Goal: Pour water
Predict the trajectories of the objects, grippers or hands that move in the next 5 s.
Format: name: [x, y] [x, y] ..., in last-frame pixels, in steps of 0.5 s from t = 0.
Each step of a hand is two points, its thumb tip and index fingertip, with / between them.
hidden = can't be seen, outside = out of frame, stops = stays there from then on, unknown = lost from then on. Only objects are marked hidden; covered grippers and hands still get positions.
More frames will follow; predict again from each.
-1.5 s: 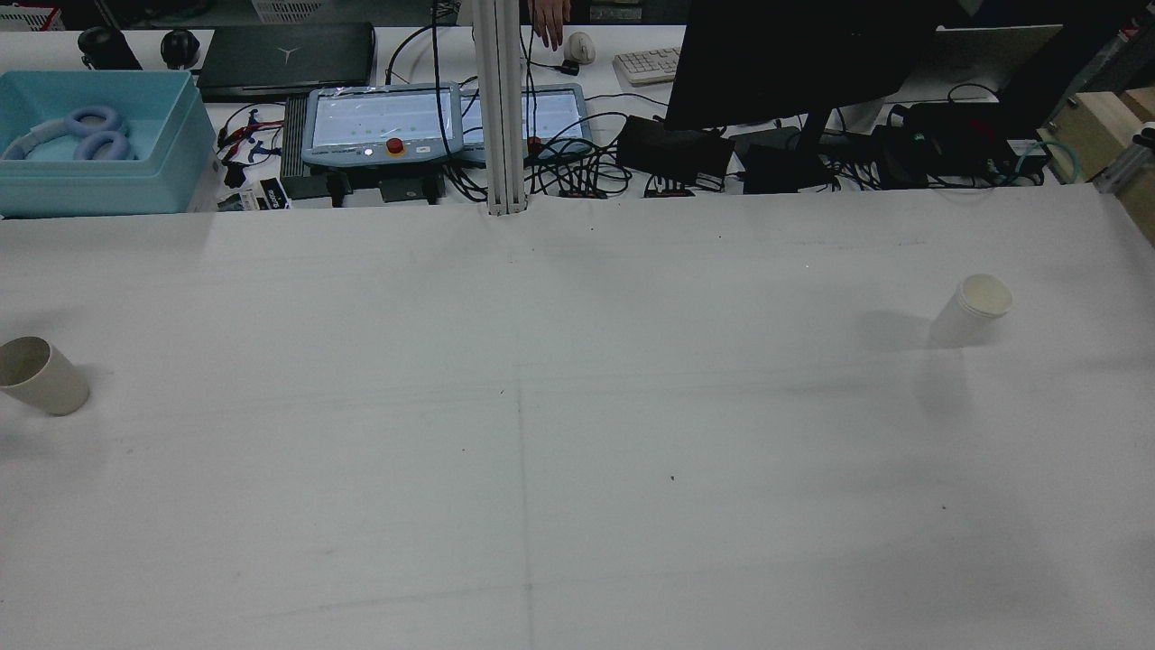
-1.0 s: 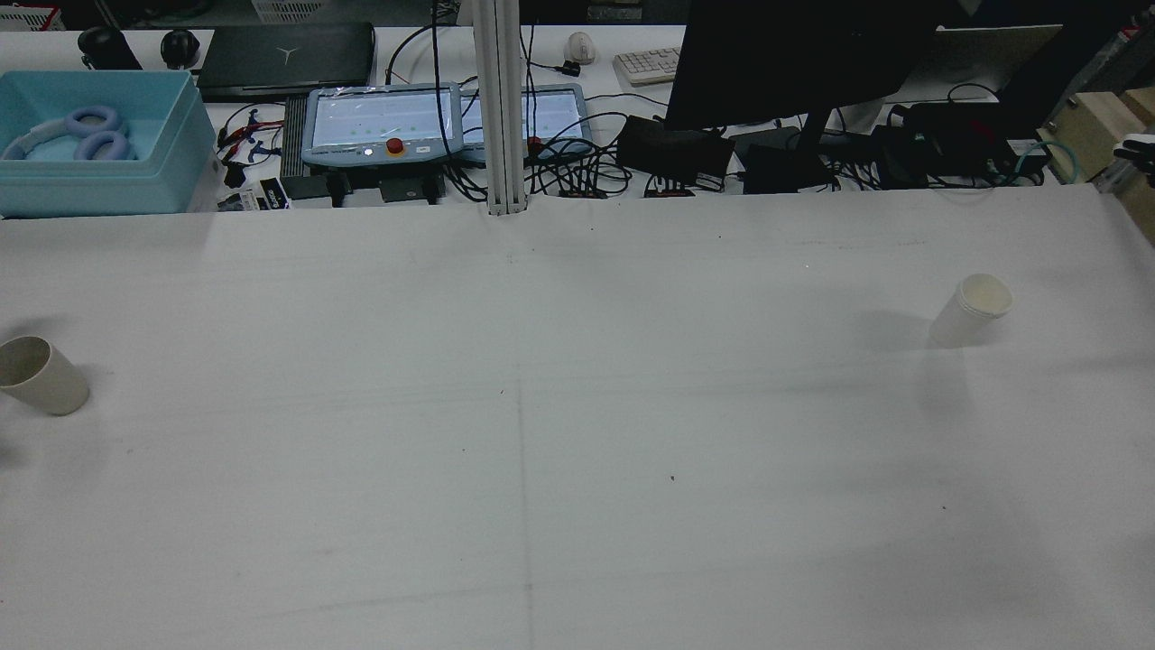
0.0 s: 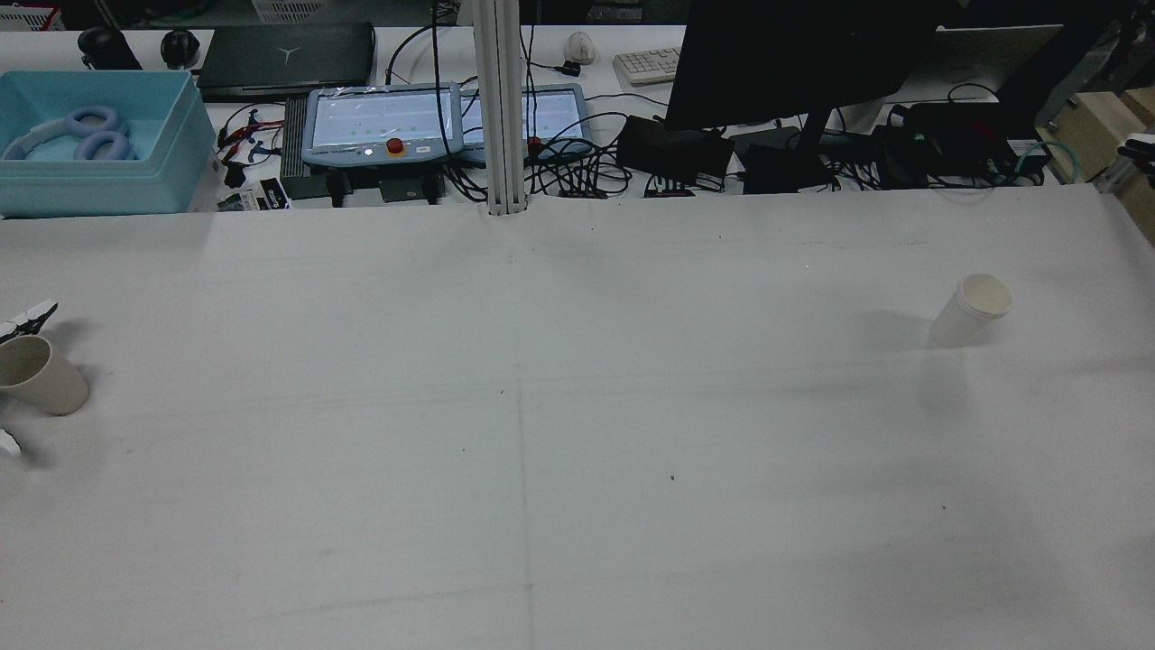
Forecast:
beige paper cup: [43, 376] [45, 372] [47, 369] [51, 366] [63, 349] [93, 294] [97, 281] [92, 270] [89, 268] [85, 269] [103, 261]
left robot hand: [20, 451]/[58, 303] [33, 441]/[76, 298] [46, 432]/[94, 292] [71, 425]/[111, 304] [89, 401]/[124, 290] [134, 334]/[160, 242] [139, 318]/[165, 227] [137, 308]/[160, 218] [136, 305]/[158, 217] [132, 307]/[155, 217] [148, 299]/[172, 209]
right robot hand: outside outside outside outside outside [1144, 299]/[1113, 224] [1078, 303]/[1045, 225] [1015, 333]/[992, 246] [962, 357]/[943, 276] [932, 355]/[924, 298] [955, 325]/[962, 271]

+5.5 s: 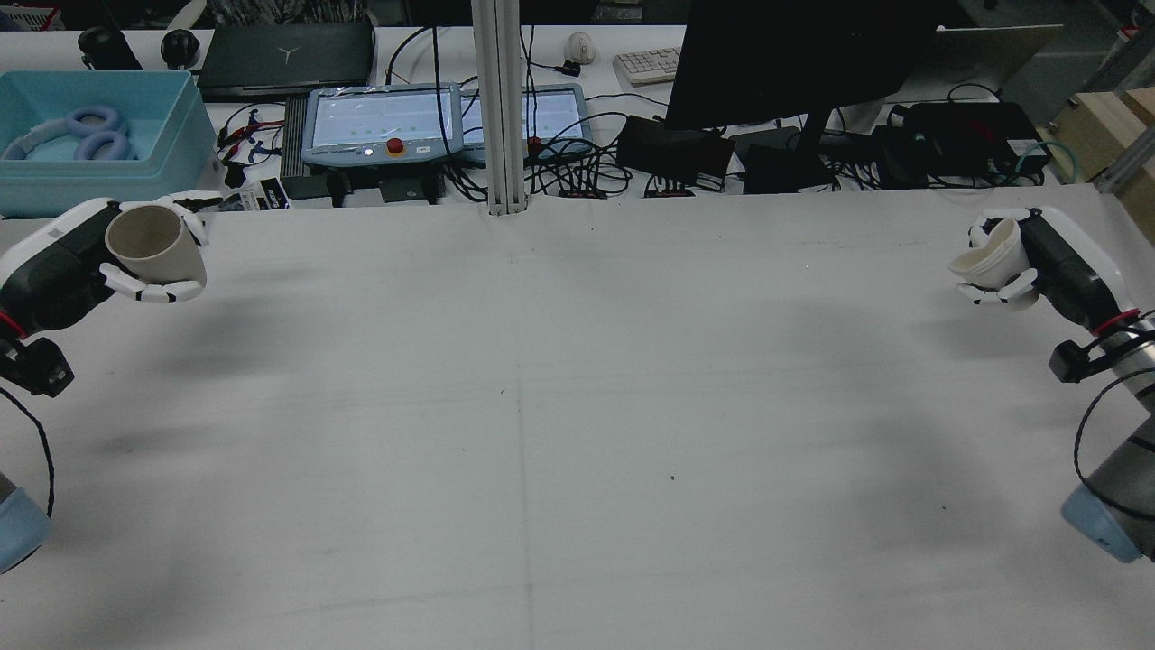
beige paper cup: [157, 247] [311, 263] [594, 353] [658, 345] [687, 345] [694, 338] [698, 329] [551, 300] [392, 270] [303, 266] [239, 274]
white paper cup: [993, 256] [999, 200] [959, 129] [887, 170] [851, 214] [829, 233] [810, 248] hidden hidden hidden hidden
left robot hand: [200, 287]/[224, 199] [349, 306]/[372, 221] [611, 400]/[635, 314] [665, 390]/[692, 314] [691, 390]/[720, 314] [698, 380]/[726, 306] [702, 369]/[729, 297] [565, 340]/[593, 271] [418, 310]/[446, 244] [334, 307]/[365, 240] [271, 315]/[306, 244]
right robot hand: [958, 287]/[971, 233] [959, 236]/[977, 173] [917, 174]/[938, 98] [862, 217]/[863, 134] [831, 261]/[823, 185] [811, 281]/[807, 202] [794, 297]/[795, 214] outside outside outside outside

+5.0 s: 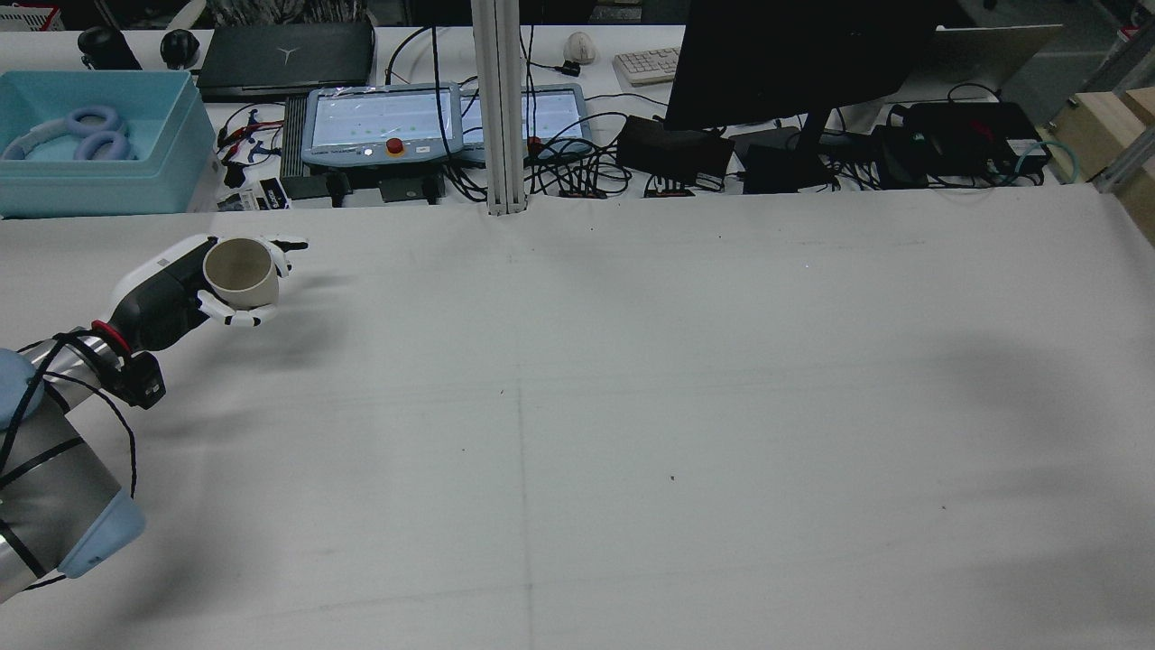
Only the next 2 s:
beige paper cup: [242, 273] [157, 299] [72, 325] [31, 344] [34, 357]
left robot hand: [274, 314]/[309, 244] [193, 335]/[225, 261] [112, 356]/[141, 278] [70, 377]/[98, 291] [50, 400]/[95, 294]

